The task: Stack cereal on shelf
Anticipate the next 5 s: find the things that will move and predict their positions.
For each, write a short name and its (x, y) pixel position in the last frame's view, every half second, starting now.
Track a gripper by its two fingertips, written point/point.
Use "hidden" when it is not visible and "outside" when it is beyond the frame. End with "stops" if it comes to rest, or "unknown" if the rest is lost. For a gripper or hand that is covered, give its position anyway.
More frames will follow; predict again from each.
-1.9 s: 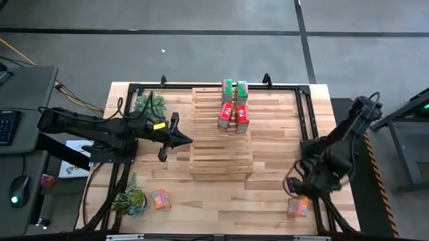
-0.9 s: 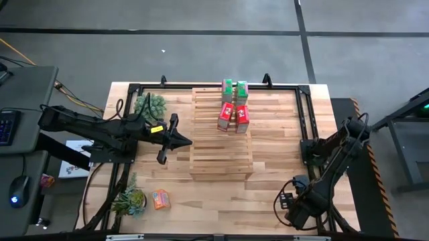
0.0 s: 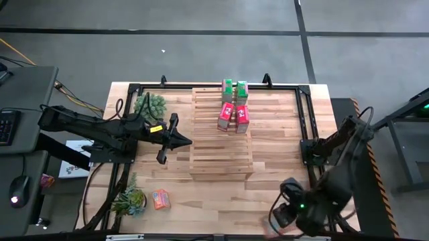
orange cereal box: (279, 225) (248, 166) (244, 147) (246, 144) (246, 142) (245, 140) stops
robot's left gripper: (192, 143)/(192, 143) (192, 142)/(192, 142) (192, 146)/(192, 146) (193, 146)/(193, 146) (195, 146)/(195, 146) (195, 147)/(195, 147) (195, 147)/(195, 147) (190, 146)/(190, 146) (193, 154)/(190, 163) (197, 175)/(189, 190) (171, 194)/(163, 207)
robot's right gripper: (282, 214)/(286, 211) (253, 158)/(256, 154) (248, 143)/(252, 140) (249, 138)/(253, 135) (250, 136)/(254, 134) (247, 134)/(255, 129) (244, 130)/(254, 124) (246, 127)/(256, 118) (262, 126)/(269, 115) (279, 131)/(287, 122) (277, 139)/(285, 131)

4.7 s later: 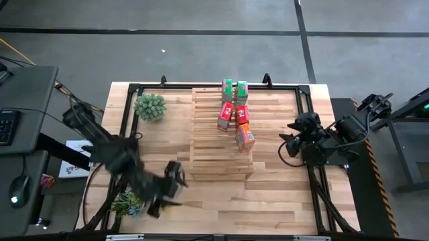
orange cereal box: hidden (161, 199) (161, 199) (162, 202) (164, 205) (182, 186) (210, 151) (224, 143) stops
robot's left gripper: (189, 187)/(183, 203) (166, 201)/(156, 213) (164, 197)/(153, 206) (166, 192)/(155, 201) (163, 199)/(158, 203) (191, 172)/(189, 179) (212, 127)/(213, 133) (213, 141)/(213, 147) (216, 138)/(216, 146) (223, 135)/(223, 146) (224, 132)/(224, 143)
robot's right gripper: (280, 134)/(287, 126) (277, 140)/(284, 131) (276, 140)/(283, 132) (276, 139)/(283, 131) (275, 138)/(283, 130) (274, 138)/(282, 130) (271, 142)/(278, 134) (269, 144)/(276, 136) stops

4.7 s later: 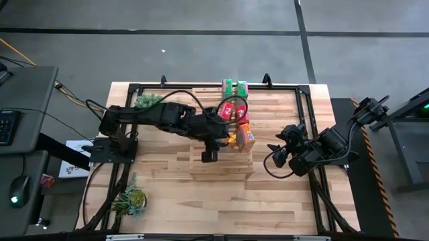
robot's left gripper: (224, 133)/(225, 144) (224, 133)/(224, 144) (226, 133)/(226, 143) (226, 132)/(227, 142) (226, 130)/(226, 147) (209, 136)/(207, 154) (202, 126)/(205, 142) (213, 126)/(213, 126) (215, 134)/(215, 134) (218, 143)/(218, 143) (224, 150)/(224, 150)

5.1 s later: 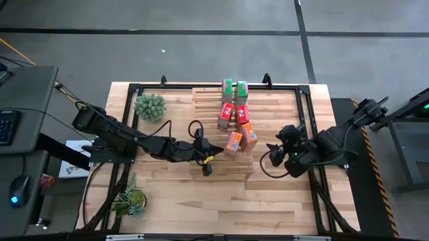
robot's left gripper: (224, 149)/(224, 149) (223, 149)/(223, 149) (223, 148)/(223, 148) (223, 148)/(223, 148) (223, 144)/(223, 144) (224, 141)/(224, 141) (224, 140)/(224, 140) (224, 141)/(224, 141) (213, 143)/(213, 143) (182, 143)/(182, 143) (176, 147)/(176, 147)
robot's right gripper: (266, 144)/(275, 136) (268, 143)/(269, 142) (261, 139)/(261, 139) (248, 145)/(248, 145) (248, 150)/(248, 150) (242, 168)/(242, 168) (228, 159)/(228, 159) (229, 152)/(229, 152) (232, 164)/(232, 164) (257, 151)/(257, 151) (278, 136)/(278, 136)

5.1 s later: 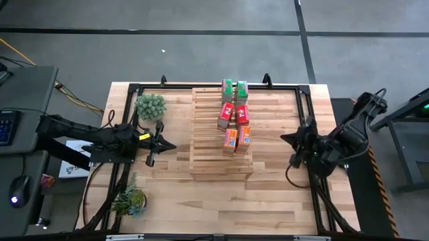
robot's left gripper: (176, 148)/(176, 148) (176, 149)/(176, 149) (176, 147)/(176, 147) (176, 147)/(176, 147) (176, 147)/(176, 147) (175, 146)/(175, 146) (166, 142)/(166, 142) (169, 142)/(169, 142) stops
robot's right gripper: (281, 136)/(281, 136) (288, 140)/(288, 140) (276, 145)/(276, 145) (270, 140)/(270, 140) (267, 139)/(267, 139) (267, 134)/(267, 134) (269, 133)/(269, 133) stops

